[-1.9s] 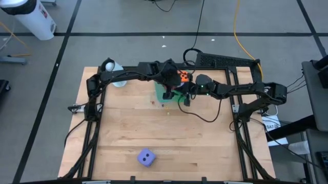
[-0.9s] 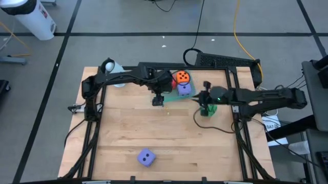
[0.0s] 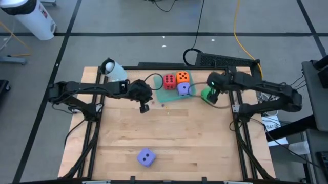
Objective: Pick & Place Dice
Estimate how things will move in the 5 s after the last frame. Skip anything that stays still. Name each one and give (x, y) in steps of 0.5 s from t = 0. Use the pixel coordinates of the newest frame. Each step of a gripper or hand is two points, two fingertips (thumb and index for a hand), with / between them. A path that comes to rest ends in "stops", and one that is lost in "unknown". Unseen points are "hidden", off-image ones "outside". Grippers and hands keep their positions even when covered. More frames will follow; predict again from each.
green foam die: (208, 95) (208, 95) (208, 96) (208, 96) (208, 95) (200, 94) (189, 92) (177, 90) (172, 90) (172, 92) (171, 93)
robot's right gripper: (209, 95)/(216, 84) (210, 95)/(211, 83) (211, 97)/(208, 85) (212, 99)/(208, 87) (211, 99)/(208, 88) (209, 99)/(207, 88) (202, 97)/(201, 87) (178, 92)/(177, 80) (175, 96)/(173, 85) (175, 98)/(172, 87) (174, 100)/(171, 88)

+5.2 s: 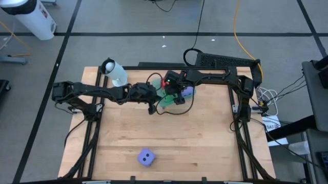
robot's left gripper: (163, 98)/(163, 99) (169, 95)/(169, 95) (167, 92)/(167, 92) (152, 98)/(152, 98) (150, 95)/(150, 95) (150, 96)/(150, 96) (159, 95)/(159, 95) (157, 91)/(157, 91) (151, 89)/(151, 89) (146, 87)/(147, 87) (135, 83)/(135, 83)
robot's right gripper: (172, 100)/(169, 88) (171, 101)/(168, 89) (172, 96)/(169, 84) (181, 82)/(181, 75) (193, 81)/(193, 81) (195, 85)/(195, 85) (194, 92)/(194, 92) (193, 95)/(193, 95) (197, 97)/(197, 97) (197, 90)/(197, 90) (201, 88)/(201, 88)

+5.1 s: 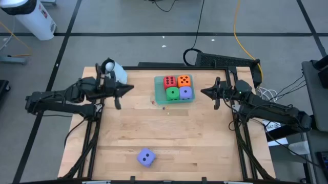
robot's left gripper: (134, 86)/(135, 86) (135, 90)/(135, 90) (137, 89)/(137, 89) (145, 106)/(145, 106) (150, 120)/(150, 121) (162, 142)/(161, 149) (156, 152)/(152, 168) (150, 152)/(143, 165) (152, 149)/(142, 162) (151, 155)/(142, 168) (153, 154)/(146, 167)
robot's right gripper: (201, 90)/(201, 90) (201, 93)/(201, 93) (201, 94)/(201, 94) (201, 94)/(201, 94) (201, 94)/(201, 94) (201, 94)/(201, 94) (201, 96)/(201, 96) stops

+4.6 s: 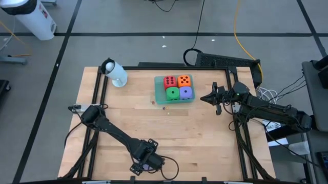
purple foam die: (147, 162) (147, 161) (150, 124) (153, 100) (155, 97) (157, 94) (160, 92) (162, 92) (162, 92) (160, 85) (157, 81)
robot's left gripper: (151, 155)/(142, 168) (153, 153)/(147, 166) (161, 121)/(162, 134) (148, 81)/(153, 92) (152, 76)/(154, 87) (160, 86)/(160, 97) (165, 83)/(166, 95) (165, 86)/(166, 98) (162, 87)/(163, 98) (160, 76)/(160, 88) (159, 74)/(160, 85)

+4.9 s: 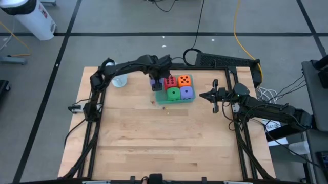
purple foam die: (157, 81) (160, 80) (163, 80) (165, 80) stops
red foam die: (171, 83) (171, 82) (174, 82) (178, 81) stops
orange foam die: (184, 81) (185, 81) (187, 81) (190, 80) (191, 80) (191, 80) (189, 80) (188, 80) (189, 80) (190, 81) (190, 83)
hand on the left: outside (153, 183)/(152, 178) (155, 183)/(154, 178) (156, 183)/(155, 178) (156, 183)/(155, 179) (155, 183)/(154, 178) (156, 183)/(155, 174) (157, 182)/(156, 171) (158, 182)/(157, 171) (159, 182)/(159, 171) (160, 182)/(160, 171)
robot's left gripper: (158, 74)/(159, 85) (163, 72)/(163, 83) (164, 76)/(164, 87) (167, 72)/(168, 84) (167, 72)/(169, 83) (166, 76)/(167, 86) (166, 76)/(166, 86) (165, 75)/(165, 86) (167, 74)/(166, 86) stops
robot's right gripper: (200, 94)/(200, 94) (200, 94)/(200, 94) (200, 94)/(200, 94) (200, 94)/(200, 94) (200, 94)/(200, 94) (200, 94)/(200, 94) (200, 94)/(200, 94) (199, 92)/(199, 92) (188, 87)/(188, 87) (172, 83)/(172, 83) (172, 82)/(172, 82)

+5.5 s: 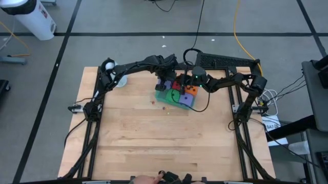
green foam die: (173, 96) (171, 97) (169, 98) (168, 100) (170, 103) (171, 104) stops
purple foam die: (164, 83) (164, 84) (163, 84) (164, 86) (166, 88) (168, 88) stops
purple foam die: (186, 100) (183, 102) (182, 103) (180, 106) (181, 110) (182, 112) stops
red foam die: (178, 85) (177, 87) (176, 88) (176, 90) (179, 93) (180, 94) (182, 95) (181, 96) (181, 97) stops
orange foam die: (191, 89) (190, 91) (189, 93) (188, 96) (190, 100) (192, 102) stops
teal plastic tray: (176, 93) (175, 94) (174, 95) (173, 97) (175, 100) (176, 101) stops
robot's left gripper: (170, 77)/(166, 88) (171, 78)/(165, 88) (171, 78)/(165, 88) (171, 81)/(164, 91) (172, 83)/(165, 93) (174, 84)/(167, 94) (176, 85)/(169, 95) (178, 87)/(171, 98) (179, 90)/(171, 100) (176, 86)/(170, 96) (174, 85)/(168, 95)
robot's right gripper: (171, 78)/(171, 78) (170, 82)/(170, 82) (170, 84)/(170, 84) (170, 87)/(170, 87) (173, 88)/(173, 88) (174, 87)/(174, 87) (176, 84)/(176, 84) (175, 89)/(175, 89) (176, 92)/(176, 92) stops

